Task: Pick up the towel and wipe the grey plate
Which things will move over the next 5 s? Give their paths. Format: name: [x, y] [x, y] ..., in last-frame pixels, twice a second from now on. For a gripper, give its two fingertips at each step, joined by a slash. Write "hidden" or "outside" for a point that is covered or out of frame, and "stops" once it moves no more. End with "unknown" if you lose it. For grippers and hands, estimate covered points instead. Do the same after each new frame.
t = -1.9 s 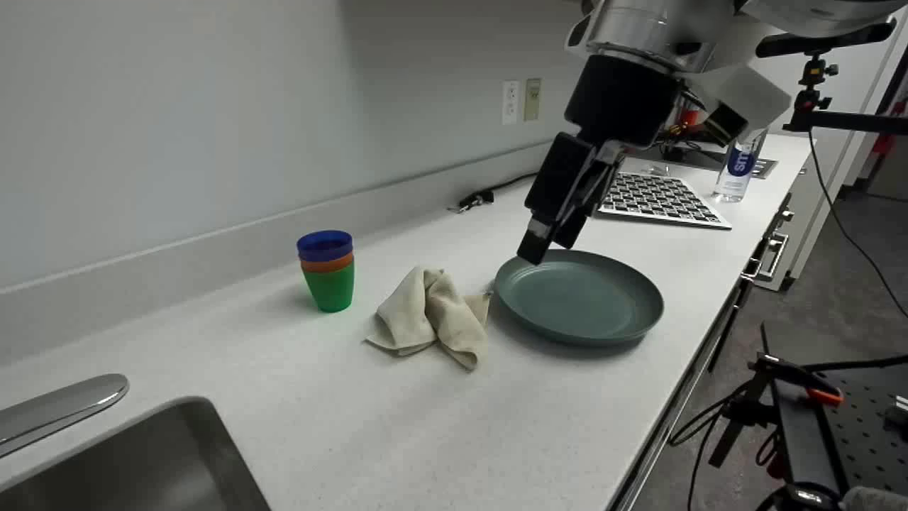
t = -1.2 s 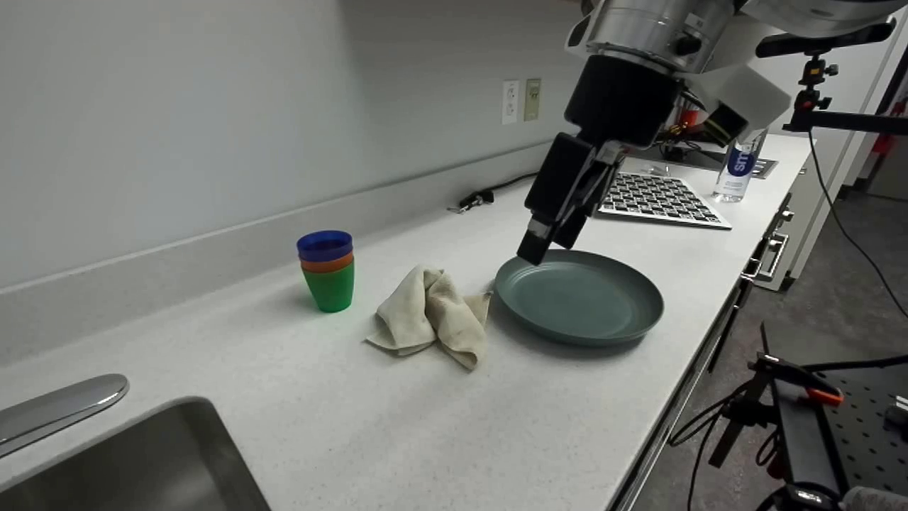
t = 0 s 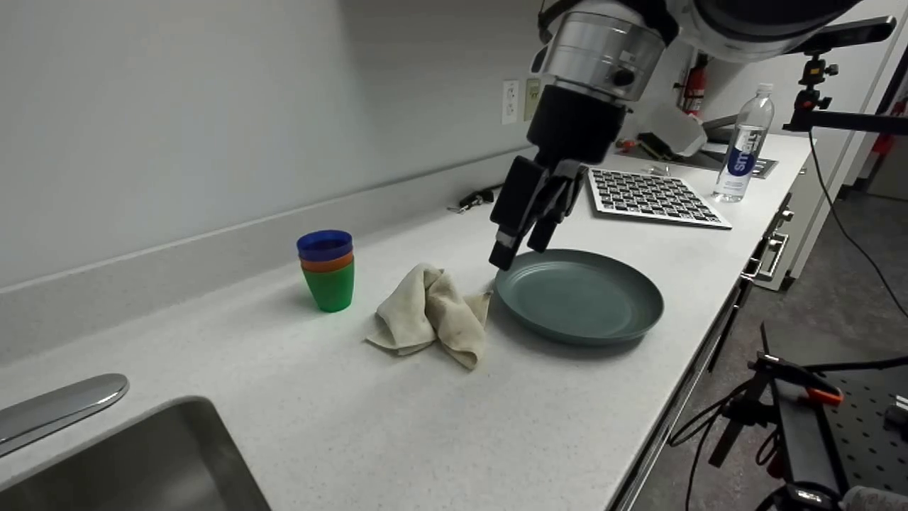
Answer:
beige cloth towel: [430, 318] [430, 318] [430, 318] [430, 320] [431, 319] [442, 297] [491, 240] [550, 219] [550, 247] [549, 275] [551, 297]
gripper: [534, 249]/[500, 266] [493, 255]/[459, 275] [457, 273]/[422, 295] [447, 299]/[414, 323] [435, 311]/[419, 327] [441, 289]/[438, 292] [490, 220]/[488, 222] [554, 211]/[552, 213] [584, 250]/[581, 252] [557, 266]/[555, 268] [531, 304]/[528, 306]

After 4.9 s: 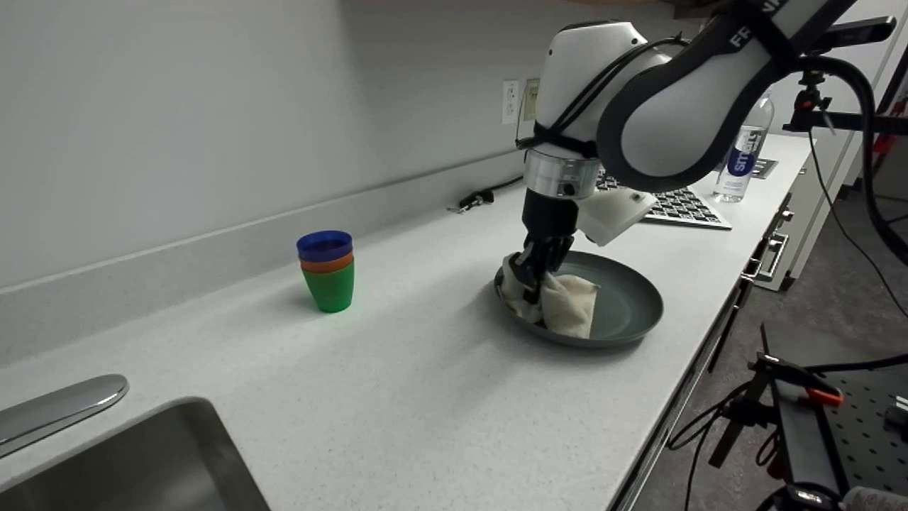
beige cloth towel: [548, 297] [576, 300] [601, 300] [593, 280] [567, 281] [553, 310] [558, 325] [592, 327] [595, 319] [564, 303] [535, 290]
round grey plate: [579, 298] [591, 303] [602, 307] [603, 307] [599, 307] [593, 323] [592, 334] [592, 334] [588, 332] [582, 329] [576, 325]
gripper: [533, 297]/[531, 300] [555, 324]/[552, 327] [606, 298]/[604, 301] [595, 265]/[593, 268] [558, 271]/[555, 274] [529, 309]/[526, 311] [551, 316]/[548, 318] [604, 318]/[601, 322] [613, 307]/[610, 310] [568, 288]/[566, 291] [530, 276]/[527, 280]

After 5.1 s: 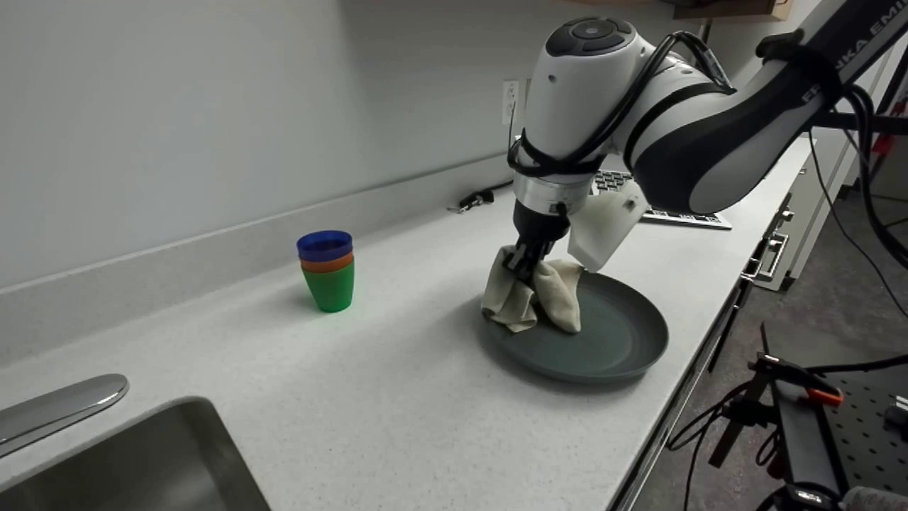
beige cloth towel: [532, 290] [532, 312] [549, 307] [542, 280] [470, 267] [403, 330] [394, 385] [400, 390] stops
gripper: [526, 276]/[523, 279] [520, 306]/[517, 308] [555, 299]/[552, 302] [557, 261]/[554, 264] [482, 239]/[479, 243] [405, 291]/[402, 294] [430, 362]/[416, 380] [465, 285]/[432, 318] [501, 212]/[465, 240] [526, 156]/[492, 180] [540, 140]/[508, 165]

